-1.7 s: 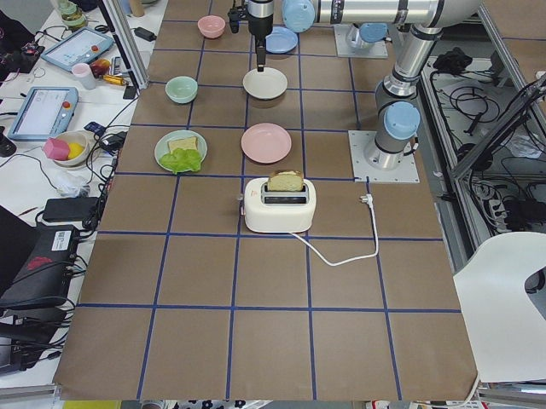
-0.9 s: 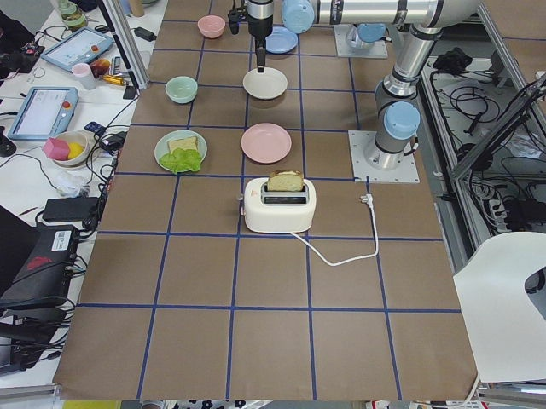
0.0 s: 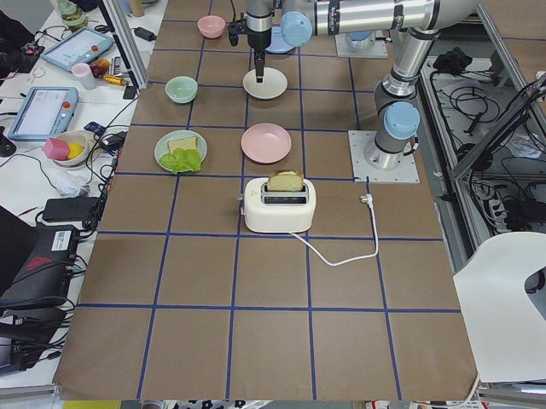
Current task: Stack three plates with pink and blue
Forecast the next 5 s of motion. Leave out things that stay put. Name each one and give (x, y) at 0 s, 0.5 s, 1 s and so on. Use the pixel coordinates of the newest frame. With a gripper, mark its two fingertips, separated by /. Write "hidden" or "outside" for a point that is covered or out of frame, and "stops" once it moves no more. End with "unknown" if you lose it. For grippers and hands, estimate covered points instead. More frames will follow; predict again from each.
pink plate: (266, 142) (266, 142) (266, 142) (266, 142) (266, 142) (266, 142) (266, 142) (266, 142) (264, 143) (260, 139) (253, 123)
blue plate: (277, 39) (277, 39) (277, 39) (277, 39) (277, 39) (275, 38) (273, 37) (271, 36) (271, 35) (270, 32) (267, 25)
robot's left gripper: (260, 83)/(260, 67) (261, 99)/(261, 83) (266, 109)/(266, 97) (268, 116)/(267, 107) (266, 120)/(265, 112) (263, 125)/(262, 116) (262, 127)/(261, 120) (263, 128)/(263, 123) (263, 128)/(263, 125) (261, 128)/(261, 127) (255, 109)/(255, 108)
robot's right gripper: (273, 18)/(276, 9) (278, 27)/(279, 19) (279, 31)/(280, 24) (280, 33)/(280, 29) (279, 31)/(279, 30) (275, 27)/(275, 27) (275, 26)/(275, 26) (274, 25)/(274, 24) (274, 24)/(274, 24) (272, 21)/(272, 21) (270, 14)/(270, 14)

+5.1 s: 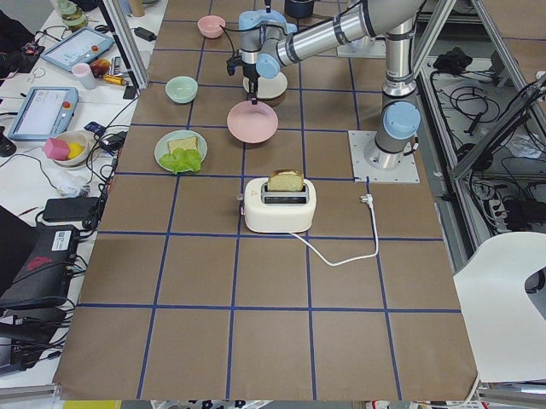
pink plate: (253, 122) (253, 94) (255, 75) (259, 70) (263, 75) (264, 78) stops
blue plate: (267, 25) (266, 26) (266, 26) (266, 27) (266, 27) (266, 27) (266, 27) (266, 27) (266, 28) (265, 31) (263, 37)
robot's left gripper: (255, 105)/(255, 105) (254, 76)/(254, 75) (255, 59)/(255, 59) (261, 58)/(261, 57) (264, 63)/(264, 62) (264, 66)/(264, 65) (264, 68)/(264, 67) (265, 68)/(265, 67) (265, 63)/(265, 57) (258, 52)/(259, 44) (241, 50)/(244, 41)

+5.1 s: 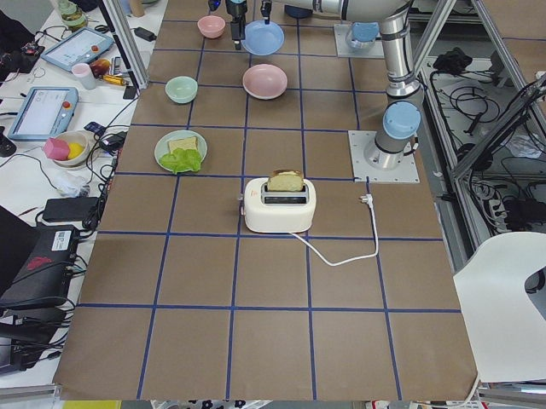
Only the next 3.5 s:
blue plate: (263, 38) (263, 50) (263, 62) (264, 70) (265, 76) stops
robot's left gripper: (240, 51)/(243, 41) (235, 62)/(241, 51) (237, 74)/(244, 62) (242, 81)/(249, 66) (247, 78)/(253, 63) (248, 72)/(254, 57) stops
robot's right gripper: (268, 25)/(268, 25) (269, 35)/(269, 34) (271, 49)/(272, 49) (272, 55)/(272, 55) (269, 57)/(272, 51) (254, 31)/(258, 19) (254, 3)/outside outside

